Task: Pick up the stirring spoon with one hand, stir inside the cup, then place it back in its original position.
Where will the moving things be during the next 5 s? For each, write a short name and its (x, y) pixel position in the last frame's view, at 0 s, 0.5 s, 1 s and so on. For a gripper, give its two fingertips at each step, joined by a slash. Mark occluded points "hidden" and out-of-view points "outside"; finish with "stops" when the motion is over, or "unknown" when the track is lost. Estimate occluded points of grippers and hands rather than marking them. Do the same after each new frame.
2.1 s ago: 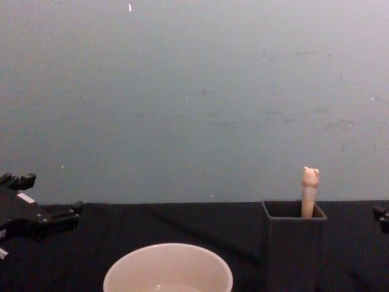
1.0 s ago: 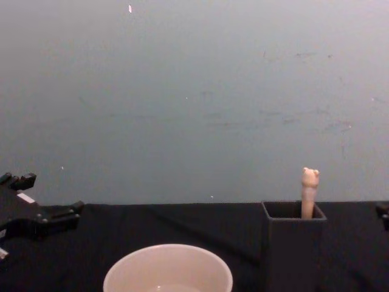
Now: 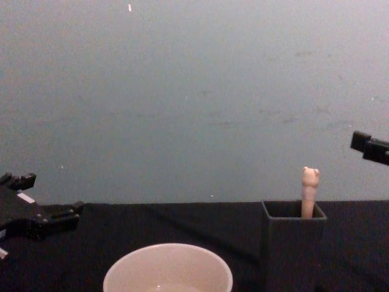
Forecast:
metal spoon with bear handle: (306, 230) (306, 230) (306, 230) (306, 230) (306, 230) (306, 230) (306, 230) (308, 230) (310, 229) (314, 210) (319, 187)
robot's right gripper: (354, 142)/outside (319, 172)/(360, 157) (295, 188)/(336, 172) (288, 190)/(328, 175) (286, 193)/(326, 179) (286, 193)/(326, 178) (291, 190)/(320, 180) (301, 187)/(313, 183) (303, 187)/(312, 183) (304, 177)/(313, 174) (316, 137)/(324, 136)

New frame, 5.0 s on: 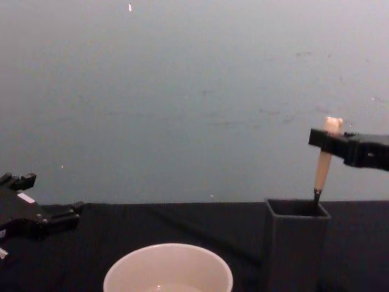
metal spoon with bear handle: (319, 187) (318, 148) (305, 124) (271, 142) (237, 161) (219, 189) (203, 222) (186, 243) (169, 250) (163, 244) (184, 229)
robot's right gripper: (316, 137)/(324, 136) (320, 98)/(329, 98) (309, 72)/(317, 73) (274, 76)/(282, 78) (236, 102)/(245, 102) (216, 129)/(224, 128) (192, 167)/(200, 164) (173, 190)/(183, 185) (152, 203)/(162, 197) (143, 196)/(152, 190) (168, 184)/(177, 179)

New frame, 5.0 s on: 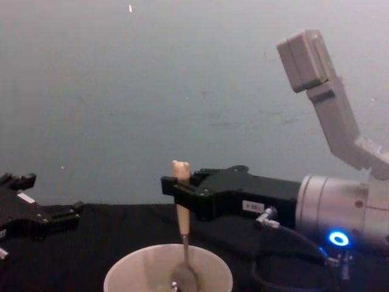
metal spoon with bear handle: (184, 229) (201, 237) (187, 249) (166, 244) (173, 226) (198, 224) (193, 233) (168, 242) (176, 238) (192, 230) (198, 249)
robot's right gripper: (168, 184)/(177, 179) (192, 195)/(201, 188) (176, 199)/(185, 191) (147, 199)/(156, 192) (154, 178)/(163, 172) (187, 174)/(196, 169) (198, 193)/(206, 186) (159, 194)/(168, 187) (148, 189)/(158, 183) (180, 185)/(188, 180) (189, 203)/(197, 196)

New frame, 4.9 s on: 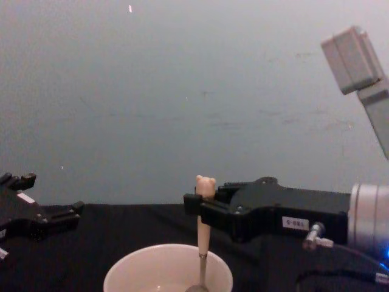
metal spoon with bear handle: (203, 248) (179, 256) (177, 252) (181, 245) (185, 235) (189, 220) (193, 204) (196, 193) (199, 183) (208, 173) (224, 160)
robot's right gripper: (190, 202)/(198, 195) (168, 207)/(177, 200) (142, 205)/(151, 199) (159, 198)/(168, 193) (181, 204)/(190, 199) (187, 190)/(195, 185) (194, 166)/(203, 162) (198, 140)/(207, 137) (202, 137)/(211, 134) (212, 126)/(221, 124) (232, 116)/(240, 114)

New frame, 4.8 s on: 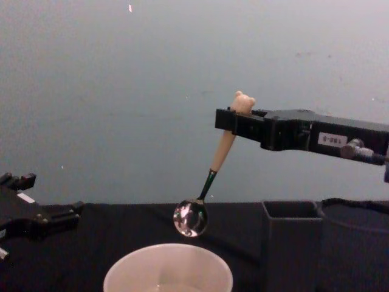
metal spoon with bear handle: (216, 165) (238, 154) (258, 145) (276, 132) (296, 128) (316, 130) (326, 141) (320, 164) (313, 196) (308, 216) (305, 228)
robot's right gripper: (222, 118)/(230, 116) (246, 108)/(254, 107) (268, 100)/(276, 100) (291, 88)/(298, 89) (309, 82)/(316, 83) (332, 85)/(338, 86) (342, 93)/(348, 93) (332, 118)/(338, 117) (316, 153)/(323, 150) (307, 181)/(314, 177) (303, 191)/(309, 188)

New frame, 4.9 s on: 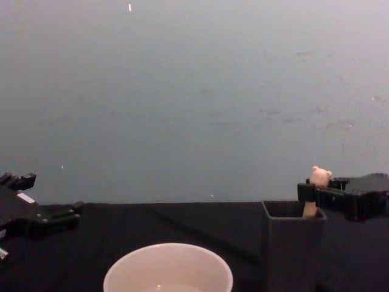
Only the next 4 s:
robot's right gripper: (303, 191)/(310, 187) (303, 190)/(310, 186) (300, 191)/(311, 185) (292, 195)/(317, 181) (294, 175)/(326, 160) (338, 112)/(388, 99) (362, 181)/outside (366, 227)/outside (366, 225)/outside

